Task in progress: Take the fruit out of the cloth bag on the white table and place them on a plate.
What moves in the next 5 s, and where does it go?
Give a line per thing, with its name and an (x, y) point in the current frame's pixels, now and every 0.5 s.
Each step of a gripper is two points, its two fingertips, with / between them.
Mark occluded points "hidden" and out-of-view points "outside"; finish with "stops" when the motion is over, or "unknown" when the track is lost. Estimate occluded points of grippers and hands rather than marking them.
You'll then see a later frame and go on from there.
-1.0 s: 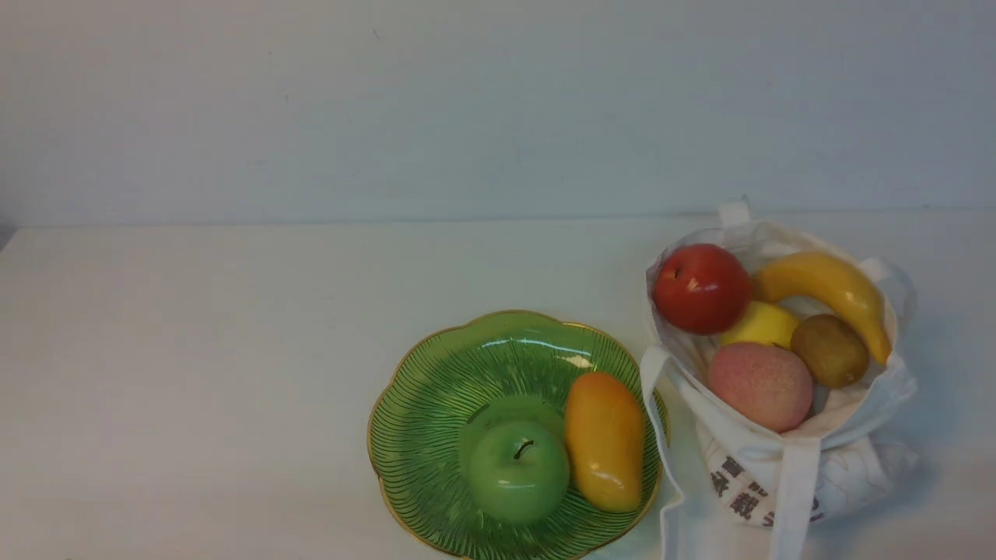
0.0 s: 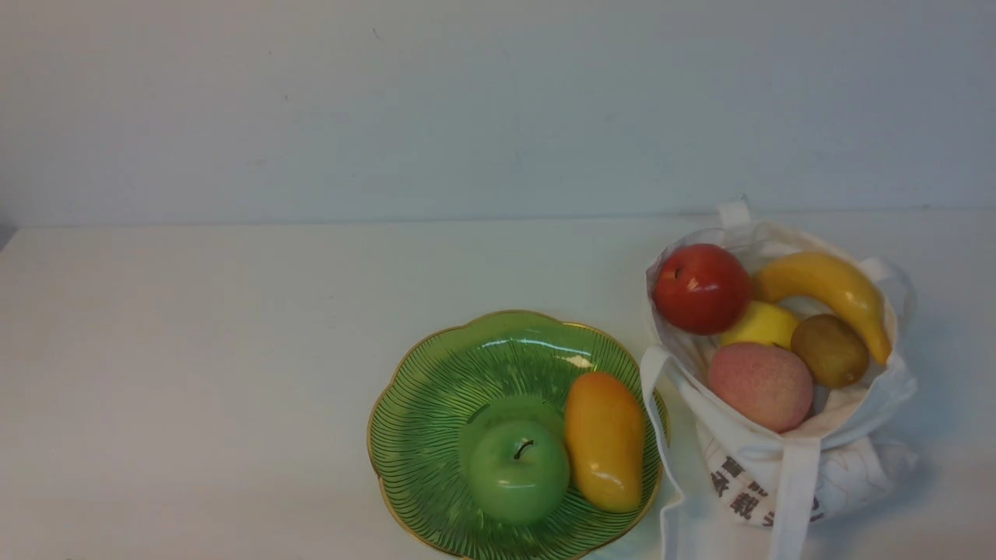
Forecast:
red apple: (700, 288) (700, 288) (700, 288) (700, 288) (700, 288) (700, 289) (699, 294) (701, 291) (709, 270) (586, 300) (491, 358)
robot's right gripper: outside outside outside outside (784, 357)/(803, 354) (660, 275)/(732, 262) (672, 288)/(745, 274) (677, 292)/(738, 280) (706, 266)/(774, 253) (515, 289)/(576, 276) (481, 354)/(546, 336)

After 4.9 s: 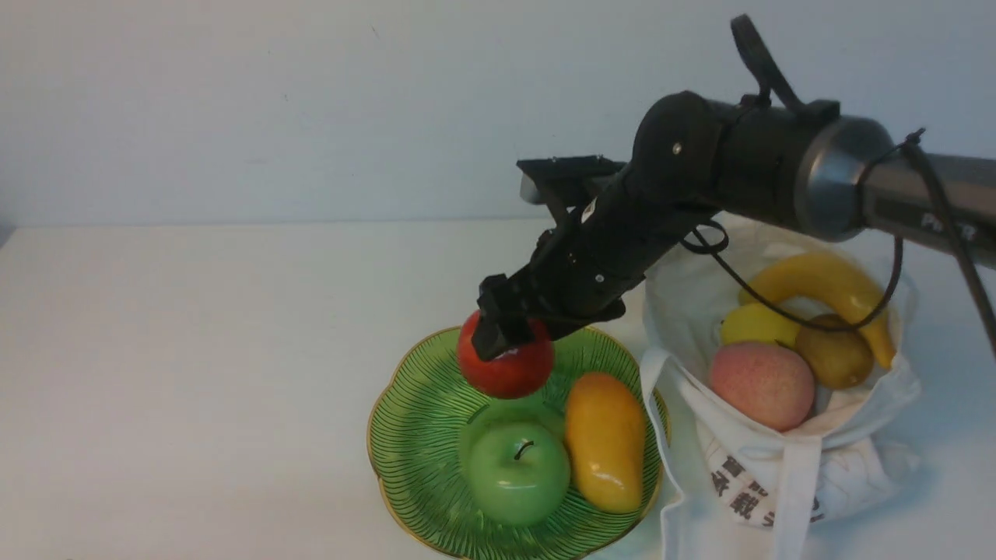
red apple: (506, 352) (449, 376) (435, 420) (430, 422) stops
robot's right gripper: (483, 347)/(542, 330) (503, 326)/(563, 310) (633, 178)/(634, 178) outside outside outside outside outside stops

